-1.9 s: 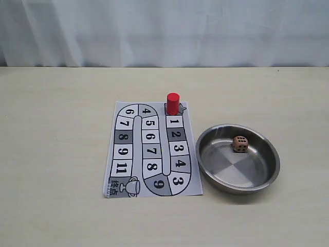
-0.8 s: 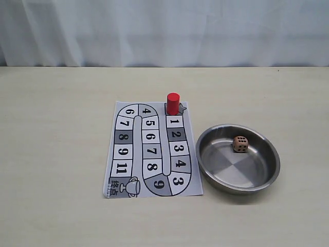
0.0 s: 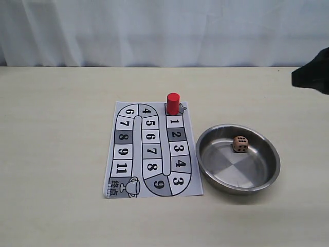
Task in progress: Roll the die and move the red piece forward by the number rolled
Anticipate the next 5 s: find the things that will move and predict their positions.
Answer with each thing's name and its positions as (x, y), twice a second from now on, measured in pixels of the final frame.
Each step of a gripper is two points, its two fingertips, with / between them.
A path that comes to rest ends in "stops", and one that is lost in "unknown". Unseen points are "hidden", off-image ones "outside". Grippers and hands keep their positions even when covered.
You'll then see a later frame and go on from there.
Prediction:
wooden die: (240, 144) (240, 144) (240, 144) (240, 144) (240, 144) (240, 144) (240, 144) hidden (230, 92) (228, 95) (208, 109)
robot's right gripper: (292, 77)/(327, 76) (235, 114)/(266, 110) (222, 134)/(251, 133) (221, 143)/(248, 142) (221, 145)/(247, 143) (226, 141)/(253, 141) (224, 146)/(248, 146) (231, 134)/(246, 133) (225, 92)/(240, 90) (218, 100)/(230, 100) (194, 106)/(210, 104)

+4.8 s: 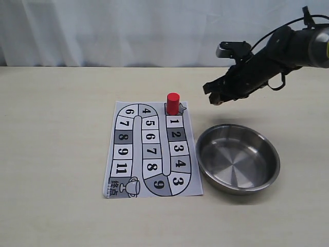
wooden die: (217, 98) (192, 130) (166, 163) (158, 174) stops
red cylinder piece: (173, 104) (173, 104) (173, 104) (173, 104) (173, 104) (173, 104) (173, 102) (173, 99) (173, 107) (173, 111) (173, 111)
robot's right gripper: (211, 100)/(223, 99) (196, 107)/(218, 103) (203, 107)/(223, 104) (204, 100)/(224, 97) (183, 95)/(207, 92) (163, 91)/(187, 87) (163, 104)/(180, 98) (165, 98)/(178, 94) (165, 106)/(178, 101) (165, 113)/(178, 109) (161, 114)/(183, 108)

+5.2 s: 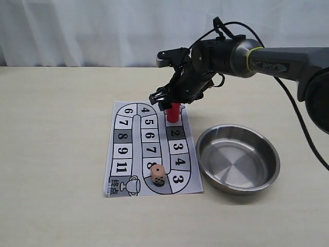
robot's right gripper: (160, 107)/(183, 101) (188, 93)/(190, 93) (247, 108)/(249, 107) (271, 99)/(273, 99) outside outside outside outside outside outside outside

